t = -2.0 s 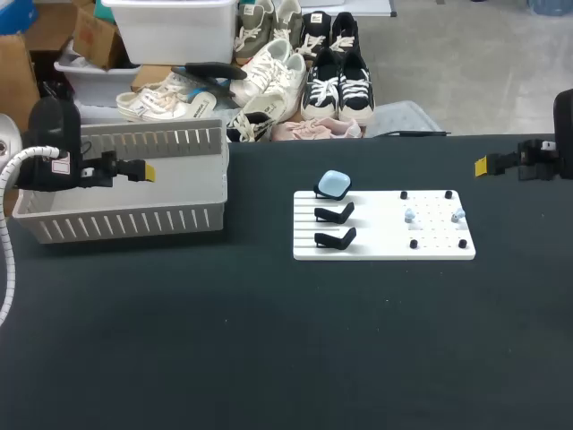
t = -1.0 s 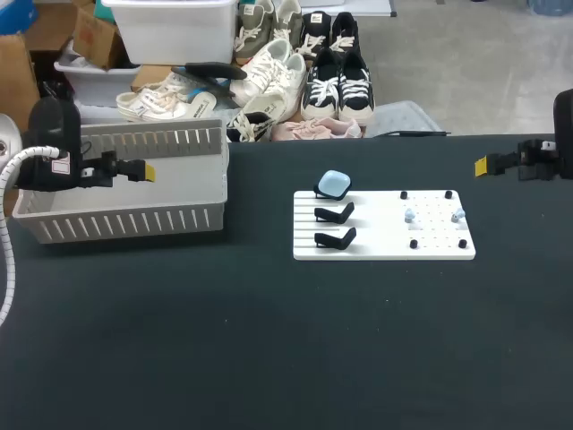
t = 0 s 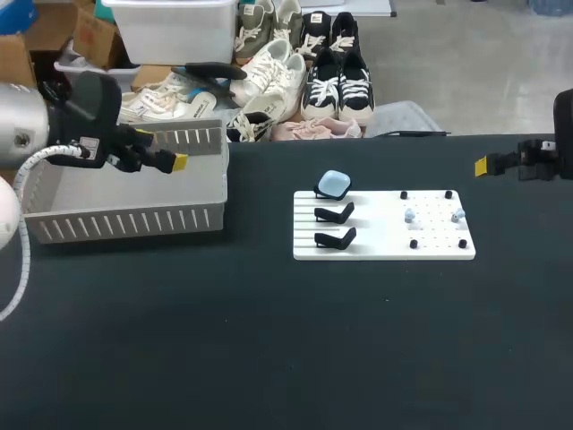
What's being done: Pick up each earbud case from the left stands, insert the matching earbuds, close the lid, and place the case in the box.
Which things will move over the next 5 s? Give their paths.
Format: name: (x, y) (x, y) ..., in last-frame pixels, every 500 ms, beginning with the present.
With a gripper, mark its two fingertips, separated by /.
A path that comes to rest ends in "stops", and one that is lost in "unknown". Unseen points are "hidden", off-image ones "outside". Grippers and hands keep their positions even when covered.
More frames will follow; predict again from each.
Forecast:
robot's left gripper: (151, 140)/(183, 161) (200, 121)/(214, 158) (237, 118)/(243, 154) (275, 130)/(279, 164) (302, 147)/(303, 179) (310, 158)/(311, 187) (319, 162)/(322, 192) (322, 168)/(327, 197) (325, 173)/(329, 201) stops

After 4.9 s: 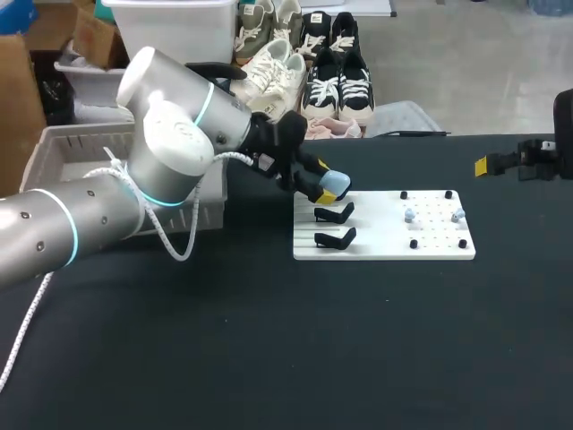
light blue earbud case: (334, 184) (334, 184) (334, 183) (335, 183) (336, 181) (332, 172) (348, 153) (367, 148) (386, 154) (400, 159) (402, 160)
robot's left gripper: (328, 175)/(332, 199) (328, 177)/(332, 199) (330, 181)/(332, 196) (331, 183)/(333, 194) (332, 184)/(333, 192) (329, 177)/(331, 185) (338, 152)/(340, 161) (367, 149)/(371, 158) (387, 151)/(390, 163) (392, 161)/(395, 173) (395, 167)/(398, 178)
robot's right gripper: (479, 170)/(519, 173) (479, 170)/(519, 173) (479, 170)/(519, 173) (479, 170)/(519, 173) (479, 170)/(519, 173) (479, 170)/(519, 173) (479, 170)/(519, 173) (454, 172)/(493, 167) (427, 178)/(464, 172) (419, 173)/(454, 166) (419, 168)/(453, 160)

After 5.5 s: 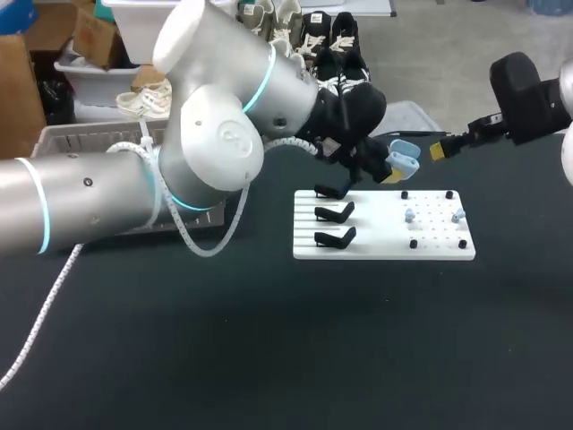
light blue earbud case: (403, 161) (389, 158) (374, 156) (360, 167) (349, 177) stops
robot's left gripper: (396, 165)/(398, 177) (384, 158)/(386, 169) (376, 157)/(378, 168) (361, 171)/(363, 182) (349, 184)/(350, 196) stops
robot's right gripper: (434, 153)/(468, 142) (456, 160)/(497, 150) (469, 173)/(513, 164) (460, 173)/(505, 163) (452, 173)/(498, 163) (450, 171)/(497, 161) (462, 193)/(508, 175) (463, 220)/(504, 200) (462, 227)/(495, 210) (460, 220)/(490, 205) (455, 217)/(476, 206)

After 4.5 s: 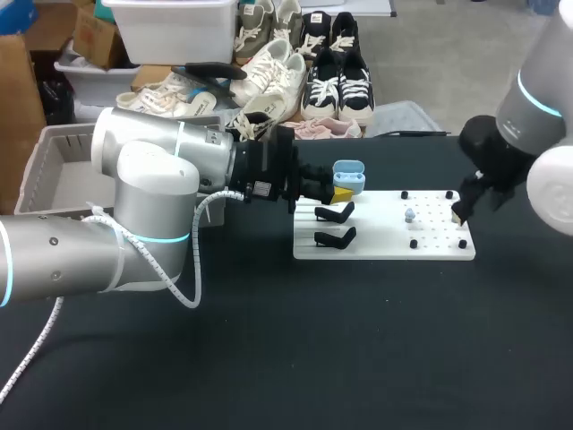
robot's right gripper: (460, 220)/(490, 205) (455, 217)/(476, 206) (456, 223)/(473, 215) (455, 221)/(473, 213) (456, 220)/(472, 213) (456, 220)/(468, 215) (456, 221)/(467, 216) (459, 220)/(466, 217) (459, 219)/(466, 216) (457, 212)/(463, 209) (465, 209)/(471, 206)

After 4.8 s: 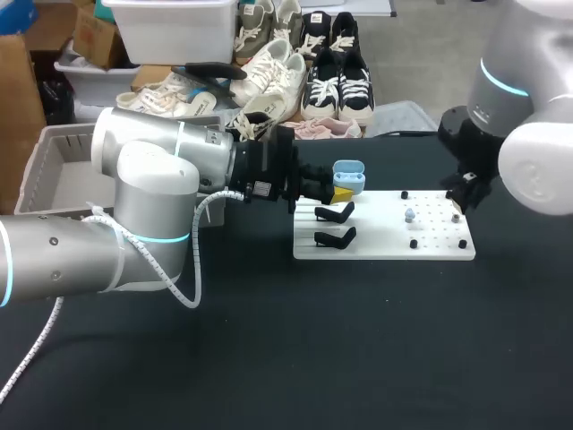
light blue earbud: hidden hidden hidden hidden (441, 197) (411, 179) (386, 172) (361, 165) (357, 166) stops
robot's right gripper: (462, 208)/(469, 205) (465, 210)/(472, 206) (458, 210)/(466, 208) (460, 209)/(468, 210) (436, 200)/(445, 202) (405, 176)/(414, 179) (379, 164)/(388, 166) (358, 167)/(367, 169) (351, 169)/(360, 170) stops

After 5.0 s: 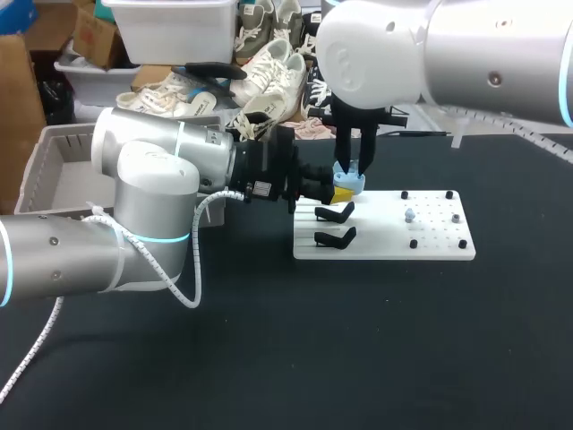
robot's right gripper: (351, 171)/(360, 172) (351, 176)/(360, 177) (352, 174)/(361, 175) (356, 173)/(364, 174) (354, 174)/(363, 175) (355, 176)/(363, 177) (354, 179)/(363, 180) (353, 181)/(362, 182) (352, 181)/(362, 182) (352, 181)/(364, 183) (366, 175)/(380, 178)

